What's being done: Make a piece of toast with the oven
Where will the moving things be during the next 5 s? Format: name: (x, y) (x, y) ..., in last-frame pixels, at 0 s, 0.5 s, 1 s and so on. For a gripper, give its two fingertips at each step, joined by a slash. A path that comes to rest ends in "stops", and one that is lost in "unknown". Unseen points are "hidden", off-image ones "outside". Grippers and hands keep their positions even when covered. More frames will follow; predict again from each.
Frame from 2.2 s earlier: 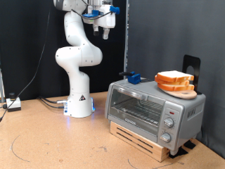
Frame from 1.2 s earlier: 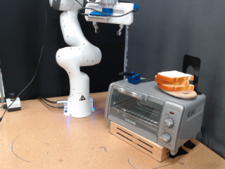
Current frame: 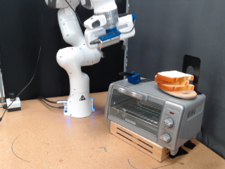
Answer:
glass oven door with gray handle: (134, 111) (134, 111) (134, 111) (134, 111) (134, 111) (134, 111) (134, 111) (132, 112) (130, 114) (128, 116) (125, 120)
gripper: (105, 57)/(123, 51) (103, 66)/(120, 59) (105, 64)/(119, 54) (106, 71)/(118, 61) (107, 83)/(120, 74) (107, 90)/(121, 81) (107, 95)/(121, 87) (94, 103)/(110, 97) (83, 111)/(100, 105) (79, 115)/(96, 109) (75, 117)/(93, 112)

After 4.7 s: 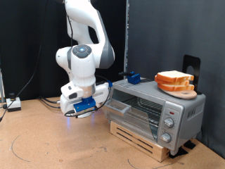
glass oven door with gray handle: (127, 117) (124, 123) (122, 125) (121, 127) (120, 129) (119, 132) (118, 137) (117, 140) stops
gripper: (77, 116)/(95, 110) (75, 117)/(93, 111) (73, 119)/(91, 114) (73, 126)/(91, 120) (72, 130)/(91, 124) (69, 135)/(88, 130) (68, 142)/(87, 138) (61, 142)/(80, 139) (53, 142)/(73, 139) (61, 135)/(79, 127) (71, 120)/(86, 107)

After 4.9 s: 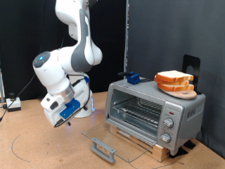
gripper: (70, 124)/(85, 111) (73, 112)/(88, 100) (96, 98)/(101, 82) (103, 90)/(103, 76) (116, 69)/(107, 64) (121, 52)/(111, 49) (127, 48)/(114, 46) (135, 56)/(123, 53) (135, 68)/(123, 63) (136, 74)/(125, 70) (139, 77)/(127, 73)

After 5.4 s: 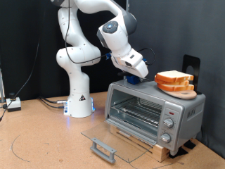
gripper: (140, 80)/(128, 75) (141, 80)/(129, 75) (139, 79)/(131, 76) (138, 79)/(131, 76) (140, 80)/(128, 76) (140, 79)/(127, 75) (138, 80)/(127, 76) (135, 79)/(128, 77) (134, 80)/(127, 77) (137, 81)/(124, 76) (137, 81)/(124, 76)

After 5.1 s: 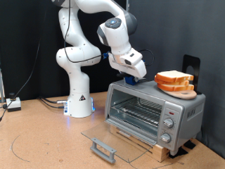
fork with black handle and blue grip block: (131, 78) (131, 77) (132, 77) (132, 78) (132, 78) (132, 78) (132, 78) (132, 78) (132, 78) (133, 76) (134, 70)
gripper: (136, 81)/(125, 76) (134, 80)/(127, 77) (136, 74)/(128, 72) (135, 69)/(128, 67) (136, 71)/(125, 68) (136, 77)/(124, 72) (138, 81)/(125, 76) (139, 82)/(126, 77) (137, 81)/(129, 78) (137, 80)/(130, 78) (137, 69)/(131, 68)

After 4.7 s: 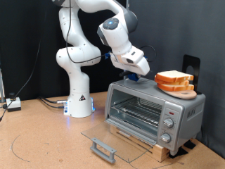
fork with black handle and blue grip block: (134, 75) (134, 67) (130, 66) (123, 67) (115, 69) (108, 70) (117, 74) (129, 78) (133, 76) (138, 75) (143, 75)
gripper: (138, 77)/(131, 75) (136, 68)/(130, 66) (133, 67)/(129, 67) (113, 71)/(112, 71) (104, 72)/(103, 71) (106, 73)/(104, 72) (114, 80)/(112, 78) (130, 81)/(127, 79) (136, 77)/(132, 76) (138, 77)/(134, 74) (142, 77)/(138, 75)

